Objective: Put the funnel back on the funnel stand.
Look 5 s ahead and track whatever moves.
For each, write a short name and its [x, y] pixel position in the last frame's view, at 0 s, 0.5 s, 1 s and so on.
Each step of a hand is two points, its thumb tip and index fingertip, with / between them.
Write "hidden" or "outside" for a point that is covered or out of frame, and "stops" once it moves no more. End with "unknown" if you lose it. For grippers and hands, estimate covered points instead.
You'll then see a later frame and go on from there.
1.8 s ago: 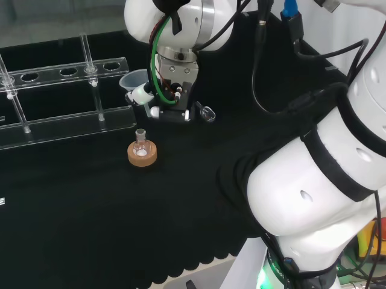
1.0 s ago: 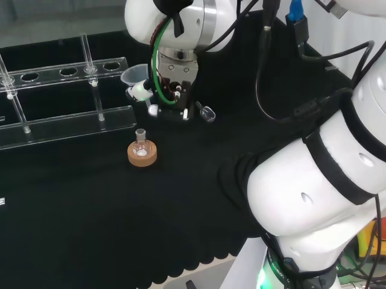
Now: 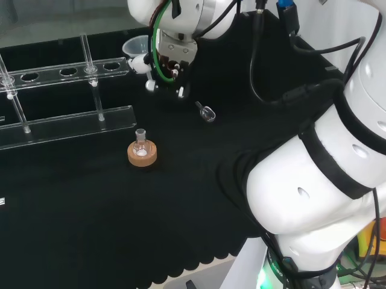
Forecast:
translucent plastic funnel: [141, 57] [144, 40] [138, 31] [128, 22] [120, 25] [113, 27] [112, 31] [107, 30] [102, 28] [104, 33] [105, 37]
robot hand: [148, 53]/[130, 63] [151, 37]/[132, 48] [145, 28]/[125, 39] [136, 19]/[115, 30] [128, 21]/[107, 31] [121, 24]/[101, 33] [120, 27]/[100, 36] [115, 26]/[95, 35] [110, 25]/[90, 34] [112, 30]/[92, 38] [113, 34]/[92, 42]

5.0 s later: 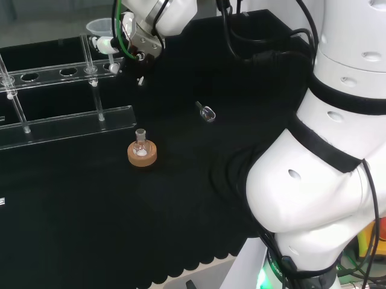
translucent plastic funnel: [105, 37] [107, 42] [108, 47] [110, 53] [112, 59] [109, 60] [107, 61] stops
robot hand: [113, 34]/[92, 42] [115, 37]/[94, 45] [117, 42]/[96, 50] [118, 47]/[98, 55] [120, 52]/[100, 60] [118, 54]/[98, 62] [116, 55]/[96, 63] [119, 52]/[93, 62] [121, 43]/[90, 58] [122, 31]/[89, 52] [122, 18]/[90, 43]

